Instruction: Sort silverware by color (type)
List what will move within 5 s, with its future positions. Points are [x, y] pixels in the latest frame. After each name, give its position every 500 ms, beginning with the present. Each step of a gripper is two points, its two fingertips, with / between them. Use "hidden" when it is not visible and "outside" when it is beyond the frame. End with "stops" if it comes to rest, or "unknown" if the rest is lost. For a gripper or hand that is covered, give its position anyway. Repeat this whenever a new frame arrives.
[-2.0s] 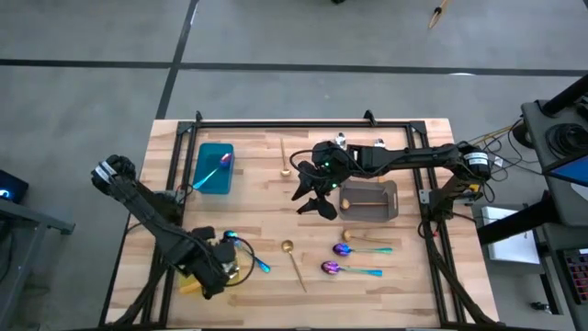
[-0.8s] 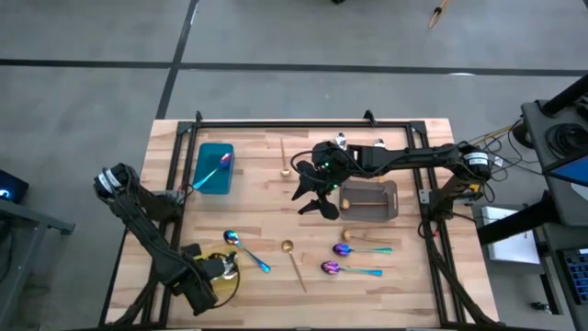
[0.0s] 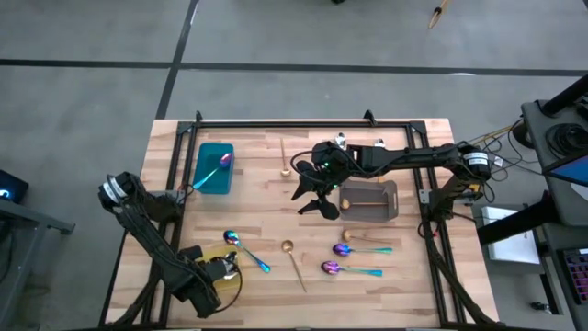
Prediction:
robot's left gripper: [203, 276]/[205, 283] [203, 280]/[203, 282] [200, 278]/[202, 281] [205, 273]/[207, 276] [209, 272]/[211, 277] [234, 225]/[235, 229] [249, 191]/[249, 192] [252, 144]/[252, 144] [240, 121]/[240, 121] [245, 112]/[245, 112] [254, 113]/[255, 113]
robot's right gripper: [298, 212]/[292, 201] [298, 212]/[292, 201] [298, 212]/[292, 201] [298, 212]/[292, 201] [298, 213]/[293, 201] [299, 211]/[295, 200] [294, 181]/[298, 170] [299, 161]/[306, 154] [320, 167]/[328, 161] [341, 185]/[350, 180] [349, 210]/[356, 201]

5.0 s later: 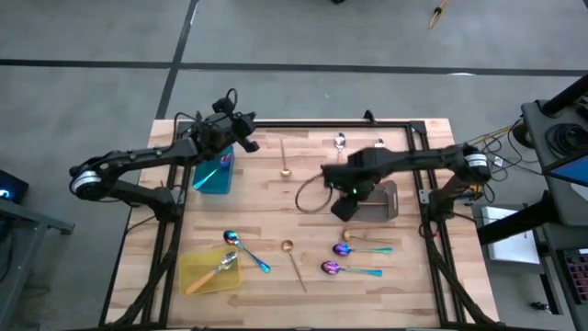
gold spoon: [367, 238] hidden hidden hidden [363, 235] [363, 234] [363, 236] [363, 235] [361, 235] [351, 231] [331, 218]
robot's right gripper: [349, 210]/[356, 201] [366, 248]/[368, 239] [361, 244]/[362, 242] [363, 239]/[363, 238] [361, 240]/[362, 237] [360, 241]/[362, 235] [360, 241]/[361, 237] [359, 238]/[360, 235] [358, 239]/[359, 238] [353, 241]/[353, 241] [327, 215]/[327, 215]

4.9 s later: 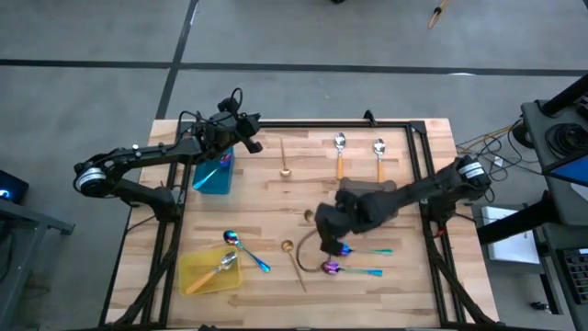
gold spoon: [331, 218] hidden hidden [366, 208] [364, 211] [366, 214] stops
robot's right gripper: [326, 224]/[326, 224] [356, 203]/[356, 202] [359, 203]/[359, 203] [365, 201]/[366, 201] [365, 205]/[365, 204] [364, 213]/[364, 213] [364, 214]/[364, 214] [365, 215]/[365, 213] [366, 215]/[365, 212] [363, 211]/[363, 208] [341, 187]/[342, 184]

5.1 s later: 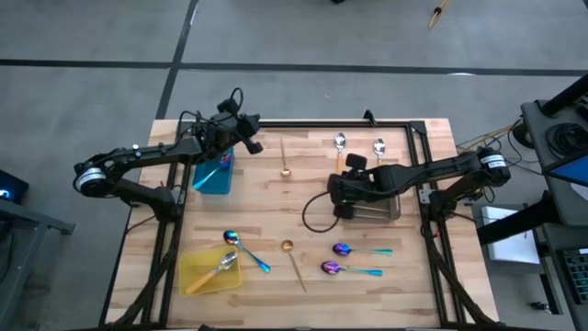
robot's left gripper: [259, 116]/[259, 116] [257, 138]/[258, 138] [249, 164]/[250, 165] [265, 173]/[265, 173] [266, 196]/[266, 196] [271, 200]/[271, 200] [278, 196]/[278, 196] [282, 190]/[282, 191] [286, 204]/[286, 204] [289, 219]/[289, 219] [288, 219]/[288, 220]
robot's right gripper: [336, 185]/[337, 182] [317, 164]/[319, 161] [320, 158]/[321, 155] [324, 162]/[325, 160] [332, 167]/[333, 164] [327, 160]/[328, 157] [318, 176]/[318, 173] [336, 231]/[336, 228] [365, 253]/[365, 251] [364, 249]/[364, 246] [362, 246]/[362, 243]

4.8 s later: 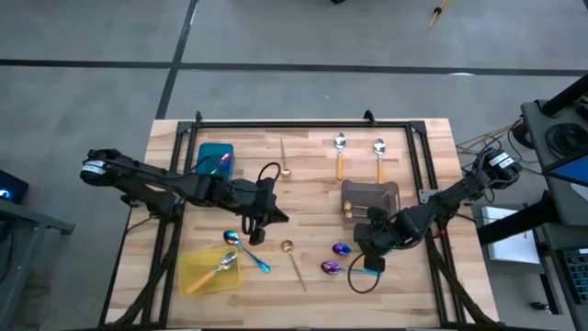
robot's right gripper: [362, 245]/[362, 242] [358, 246]/[358, 243] [353, 251]/[353, 245] [349, 251]/[349, 243] [353, 252]/[353, 244] [358, 251]/[359, 244] [356, 253]/[356, 248] [354, 248]/[354, 247] [352, 248]/[352, 246] [356, 252]/[356, 243] [355, 250]/[355, 249]

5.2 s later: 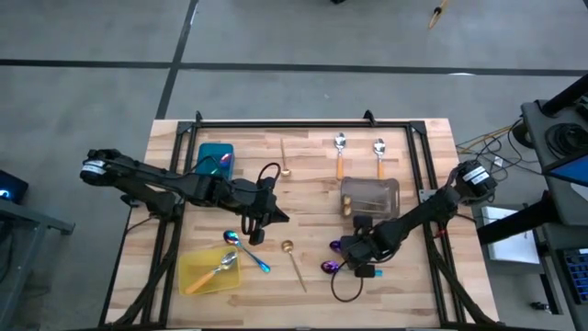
iridescent spoon: [358, 247] [344, 236] [327, 218] [312, 200] [308, 197] [308, 198] [307, 204] [310, 195] [315, 181] [316, 172] [317, 165]
robot's left gripper: [289, 219]/[289, 220] [290, 217]/[290, 217] [293, 208]/[293, 209] [290, 190]/[292, 202] [292, 185]/[295, 194] [295, 192]/[295, 192] [296, 205]/[296, 205] [296, 195]/[297, 196] [290, 170]/[294, 181] [282, 161]/[288, 174] [283, 159]/[289, 172]
robot's right gripper: [354, 251]/[354, 250] [343, 247]/[343, 246] [308, 213]/[308, 212] [289, 193]/[289, 193] [285, 188]/[285, 187] [284, 188]/[285, 185] [281, 199]/[282, 196] [285, 187]/[285, 187] [290, 168]/[290, 168] [298, 152]/[298, 152] [294, 150]/[295, 150]

